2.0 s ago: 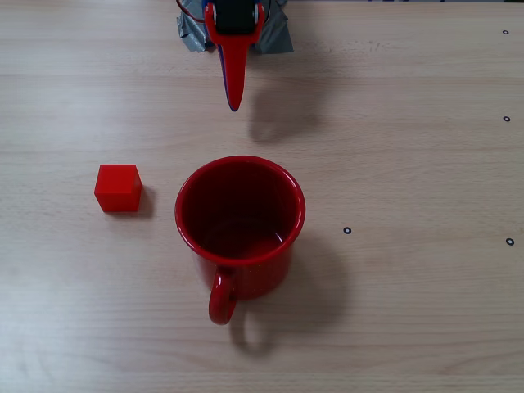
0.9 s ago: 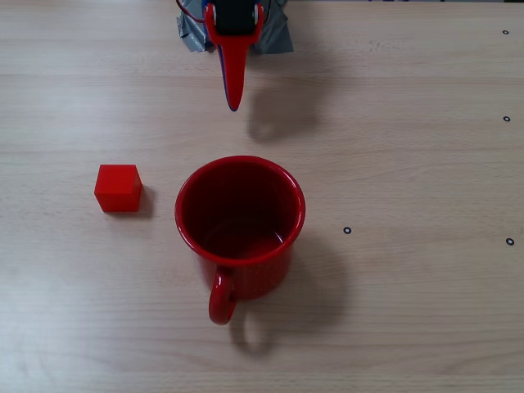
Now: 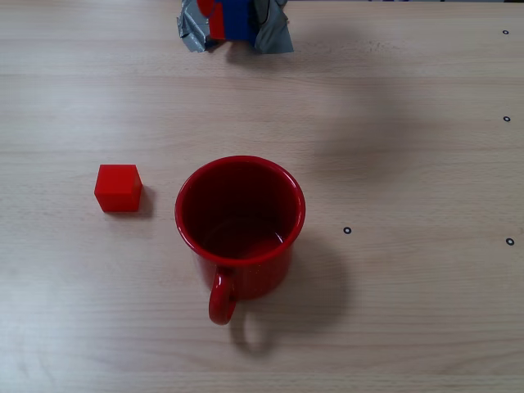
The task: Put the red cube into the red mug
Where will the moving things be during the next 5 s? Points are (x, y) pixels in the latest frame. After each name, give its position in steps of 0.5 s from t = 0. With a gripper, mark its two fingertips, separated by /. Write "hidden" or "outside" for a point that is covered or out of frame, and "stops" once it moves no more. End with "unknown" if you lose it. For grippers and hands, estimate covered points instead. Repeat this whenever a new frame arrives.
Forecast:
red cube: (119, 188) (119, 188) (119, 188) (119, 188) (119, 188) (119, 188) (119, 188) (119, 188) (117, 190) (115, 191) (114, 174)
red and blue gripper: (206, 15)/(208, 16) (166, 28)/(169, 28) (114, 84)/(119, 82) (92, 120)/(99, 108) (84, 164)/(102, 121) (84, 201)/(110, 136) (92, 221)/(118, 154) (100, 235)/(123, 166) (91, 239)/(119, 171) (105, 211)/(118, 172) (104, 196)/(117, 158)

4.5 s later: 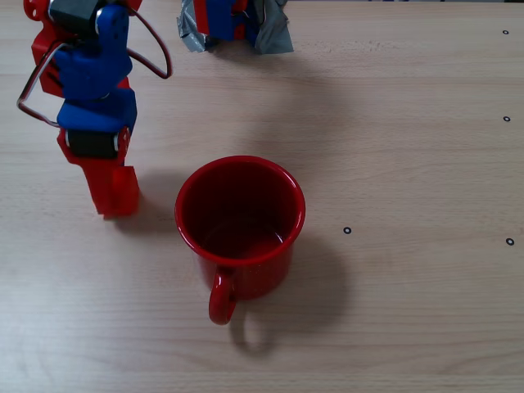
red cube: (115, 192) (115, 175) (114, 159) (126, 131) (165, 78) (230, 65) (234, 162) (236, 191) (245, 206) (253, 221) (256, 226)
red and blue gripper: (105, 212)/(118, 173) (104, 197)/(117, 159) (104, 181)/(115, 145) (117, 151)/(128, 118) (157, 93)/(167, 66) (225, 79)/(229, 54) (230, 179)/(232, 146) (232, 210)/(234, 173) (235, 228)/(235, 171) (237, 246)/(235, 170) (228, 188)/(229, 128)

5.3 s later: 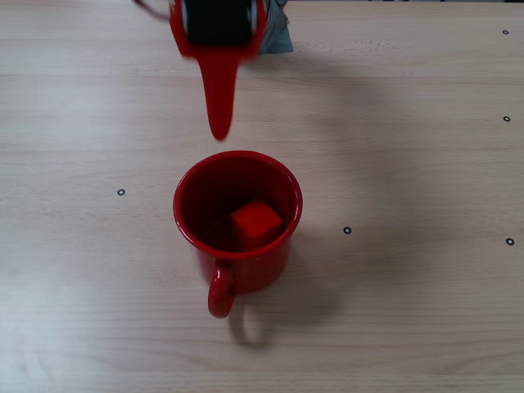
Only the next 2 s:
red and blue gripper: (219, 138)/(224, 94) (208, 48)/(211, 42) (215, 67)/(216, 69) (226, 103)/(226, 105) (228, 109)/(228, 111)

